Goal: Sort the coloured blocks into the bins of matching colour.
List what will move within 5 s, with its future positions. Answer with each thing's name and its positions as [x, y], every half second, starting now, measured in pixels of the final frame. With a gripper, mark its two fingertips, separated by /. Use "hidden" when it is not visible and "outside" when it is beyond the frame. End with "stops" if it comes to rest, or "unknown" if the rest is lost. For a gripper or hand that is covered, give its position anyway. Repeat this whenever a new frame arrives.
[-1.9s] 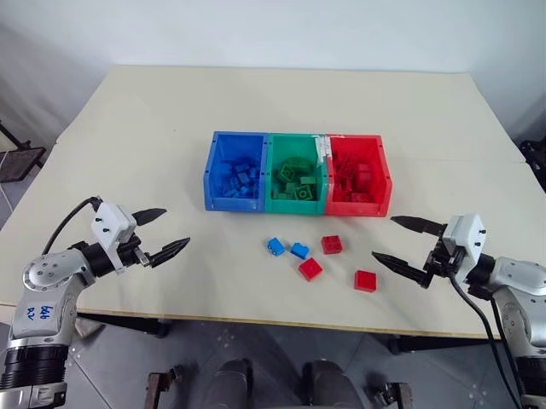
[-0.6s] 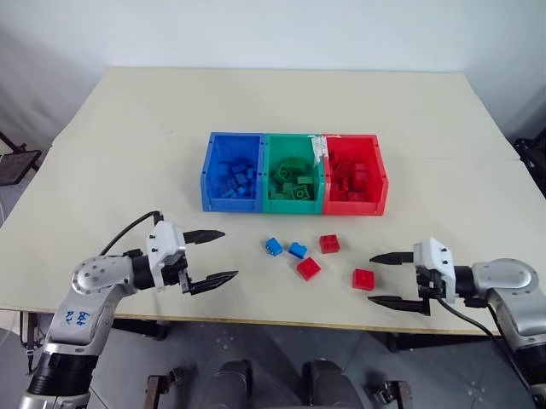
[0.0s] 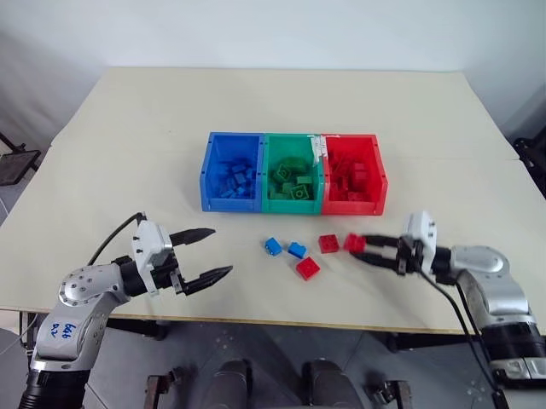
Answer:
red block: [354, 244] [357, 170] [359, 171] [356, 171] [355, 170] [353, 169] [361, 169] [352, 168] [350, 169] [353, 170] [357, 171]
red block: [328, 244] [328, 244] [329, 244] [327, 244] [326, 245] [351, 164] [351, 176] [339, 182] [336, 182] [340, 183] [344, 184]
red block: [307, 268] [306, 269] [308, 269] [307, 269] [303, 270] [302, 270] [307, 271] [301, 268] [299, 267] [302, 265] [314, 256]
blue block: [297, 250] [296, 251] [297, 251] [296, 251] [294, 251] [293, 251] [299, 251] [292, 249] [288, 248] stops
left gripper: [216, 231]/[233, 267] [195, 218]/[218, 250] [221, 224]/[236, 261] [207, 239]/[221, 274] [198, 242]/[215, 277] [214, 221]/[232, 257] [220, 219]/[235, 255] [221, 226]/[233, 262] [217, 234]/[229, 271] [211, 240]/[224, 278] [206, 243]/[220, 281]
right gripper: [359, 238]/[352, 253] [358, 153]/[340, 170] [420, 210]/[401, 240] [354, 228]/[352, 263] [322, 236]/[322, 255] [356, 159]/[341, 172] [390, 164]/[369, 191] [434, 228]/[415, 261] [385, 245]/[372, 276] [343, 253]/[332, 275] [319, 252]/[310, 266]

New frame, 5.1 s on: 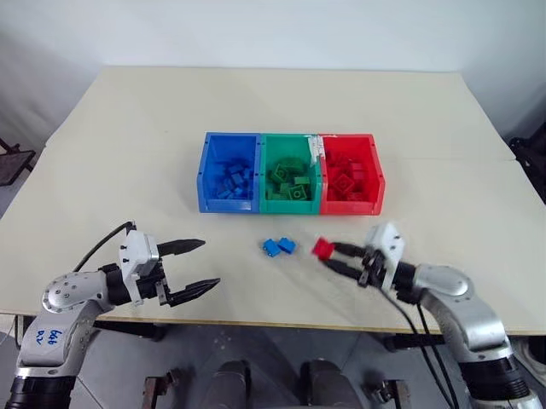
red block: [322, 249] [347, 169] [341, 179] [343, 179] [344, 178] [346, 178] [347, 179] [345, 178] [340, 177] [352, 180] [345, 178]
blue block: [287, 245] [283, 245] [283, 245] [284, 245] [286, 244] [287, 244] [288, 244] [287, 245] [272, 172] [200, 152] [216, 174]
left gripper: [206, 242]/[220, 279] [203, 231]/[221, 265] [186, 236]/[205, 268] [228, 231]/[240, 264] [271, 227]/[275, 261] [296, 227]/[295, 260] [296, 230]/[294, 262] [296, 241]/[295, 253] [274, 163]/[278, 176] [200, 141]/[210, 147] [200, 145]/[223, 160]
right gripper: [329, 245]/[319, 258] [361, 166]/[344, 184] [374, 195]/[357, 228] [377, 209]/[363, 245] [381, 223]/[369, 262] [383, 230]/[372, 270] [376, 225]/[365, 266] [375, 223]/[364, 263] [369, 219]/[357, 257] [376, 189]/[357, 226] [376, 189]/[355, 225]

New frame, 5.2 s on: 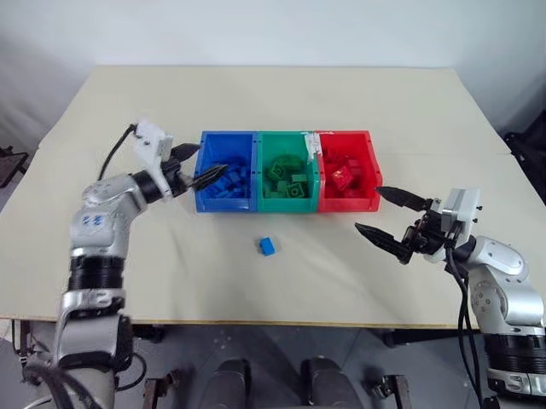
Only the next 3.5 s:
blue block: [267, 246] [265, 247] [268, 246] [268, 246] [259, 240] [246, 220] [234, 194] [230, 172]
left gripper: [200, 147]/[229, 165] [158, 206]/[181, 240] [208, 233]/[223, 270] [265, 229]/[276, 259] [257, 230]/[266, 249] [227, 220]/[240, 238] [188, 206]/[209, 229] [143, 212]/[170, 239]
right gripper: [375, 188]/[355, 224] [370, 198]/[354, 235] [374, 210]/[362, 249] [378, 230]/[369, 270] [371, 234]/[362, 277] [369, 224]/[357, 265] [369, 214]/[355, 255] [371, 204]/[356, 243]

